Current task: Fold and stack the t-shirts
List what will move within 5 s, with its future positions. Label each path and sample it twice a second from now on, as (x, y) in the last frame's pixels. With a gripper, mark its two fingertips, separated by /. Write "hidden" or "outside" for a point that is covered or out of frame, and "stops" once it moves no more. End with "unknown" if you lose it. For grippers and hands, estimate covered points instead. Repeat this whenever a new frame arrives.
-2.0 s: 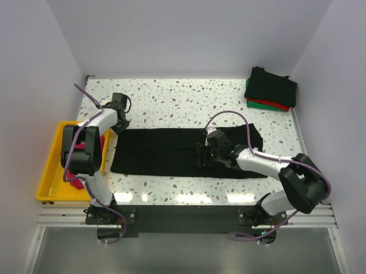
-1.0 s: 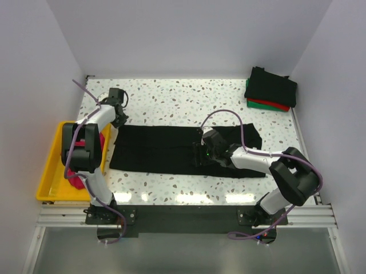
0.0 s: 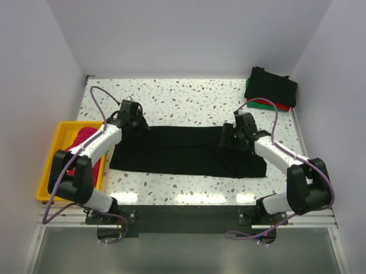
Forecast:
black t-shirt: (188, 151) (188, 151) (188, 151) (188, 151) (188, 151) (188, 151) (184, 155) (174, 153) (182, 147) stops
robot's left gripper: (141, 132)/(148, 128) (145, 137)/(153, 133) (147, 139)/(154, 136) (148, 140)/(156, 137) (153, 144)/(159, 142) (164, 152)/(167, 152) (163, 162)/(166, 162) (174, 168)/(177, 168) (200, 155)/(204, 154) (185, 149)/(189, 149) (162, 177)/(164, 177)
robot's right gripper: (219, 144)/(231, 146) (219, 149)/(227, 151) (219, 151)/(221, 151) (214, 161)/(215, 161) (212, 152)/(220, 153) (218, 154)/(225, 156) (216, 147)/(223, 149) (198, 118)/(205, 119) (190, 106)/(200, 105) (192, 101)/(203, 100) (193, 107)/(204, 106)

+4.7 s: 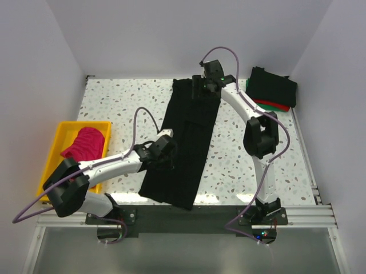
robot's left gripper: (170, 165)/(172, 165) (165, 180)/(167, 180) (174, 180)/(179, 179) (175, 166)/(178, 165) (161, 178)/(164, 177) (156, 181)/(161, 181) (159, 182)/(162, 182) (155, 187)/(161, 187) (160, 180)/(163, 180) (158, 193)/(161, 192) (162, 192)/(165, 192)
robot's right gripper: (193, 97)/(205, 97) (192, 113)/(203, 112) (187, 104)/(198, 102) (188, 104)/(200, 102) (185, 98)/(197, 98) (187, 134)/(200, 134) (195, 165)/(207, 164) (200, 170)/(212, 169) (201, 168)/(214, 167) (199, 175)/(212, 174) (205, 174)/(218, 172)

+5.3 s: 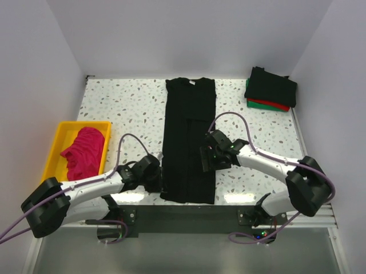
black t-shirt: (189, 142) (190, 141) (190, 141) (189, 142) (189, 142) (189, 142) (189, 142) (189, 137) (190, 126) (190, 121) (190, 117)
robot's left gripper: (164, 191)/(167, 190) (170, 187)/(172, 186) (161, 191)/(164, 190) (153, 196)/(160, 195) (156, 198)/(163, 197) (160, 200)/(163, 199) (162, 201)/(162, 201) (165, 189)/(166, 189) (171, 152)/(172, 151) (171, 135)/(171, 134) (172, 121)/(172, 121)
robot's right gripper: (203, 170)/(217, 168) (207, 160)/(220, 160) (207, 163)/(220, 162) (210, 186)/(222, 187) (210, 199)/(218, 202) (209, 201)/(214, 204) (212, 202)/(213, 203) (208, 186)/(208, 186) (204, 150)/(204, 150) (209, 134)/(209, 134) (211, 122)/(211, 122)

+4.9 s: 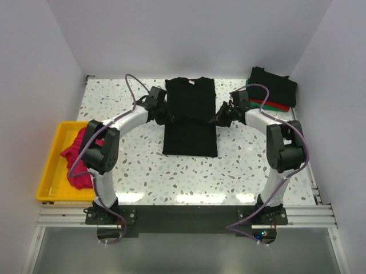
black t-shirt: (190, 118) (190, 114) (190, 114) (190, 114) (190, 114) (190, 114) (190, 114) (190, 114) (191, 114) (192, 120) (194, 143)
robot's left gripper: (172, 121)/(172, 121) (170, 118)/(171, 118) (168, 113)/(172, 112) (174, 117)/(174, 117) (171, 114)/(172, 113) (168, 110)/(171, 109) (171, 145)/(171, 145) (170, 147)/(170, 147) (175, 136)/(175, 136) (178, 141)/(178, 141) (176, 174)/(176, 174)
robot's right gripper: (210, 123)/(210, 123) (210, 119)/(211, 119) (208, 111)/(216, 116) (198, 112)/(204, 114) (204, 112)/(210, 114) (207, 108)/(214, 109) (208, 141)/(216, 142) (212, 144)/(219, 145) (205, 133)/(213, 134) (203, 141)/(210, 142) (207, 173)/(215, 173)

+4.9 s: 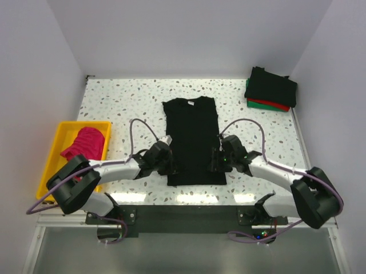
robot's left gripper: (177, 171)/(177, 171) (166, 156)/(168, 156) (167, 139)/(167, 139) (169, 135)/(169, 135) (170, 138)/(170, 138) (169, 140)/(169, 140) (169, 139)/(169, 139) (169, 138)/(169, 138) (172, 118)/(173, 117) (177, 118)/(178, 118) (176, 109)/(179, 108)
robot's right gripper: (207, 169)/(215, 169) (188, 130)/(198, 128) (171, 108)/(177, 107) (166, 101)/(172, 99) (162, 107)/(168, 105) (167, 107)/(168, 107) (172, 100)/(173, 100) (173, 101)/(180, 101) (188, 87)/(197, 87) (203, 126)/(212, 127) (208, 129)/(219, 131)

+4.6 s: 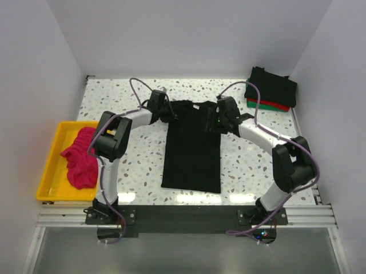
black t-shirt: (193, 147) (193, 147) (193, 147) (193, 147) (193, 147) (193, 147) (193, 147) (191, 151) (190, 155) (191, 148) (190, 141)
robot's left gripper: (178, 118)/(178, 118) (175, 106)/(178, 105) (157, 149)/(162, 147) (156, 181)/(162, 180) (157, 187)/(162, 185) (159, 187)/(165, 185) (163, 186)/(166, 185) (166, 191)/(166, 191) (165, 198)/(165, 198) (168, 181)/(168, 181) (164, 156)/(164, 156)
robot's right gripper: (205, 129)/(214, 130) (209, 132)/(221, 134) (218, 176)/(227, 177) (216, 191)/(223, 194) (215, 191)/(220, 193) (215, 191)/(219, 193) (215, 191)/(218, 193) (219, 193)/(219, 193) (224, 197)/(224, 197) (225, 183)/(225, 183) (222, 159)/(222, 159)

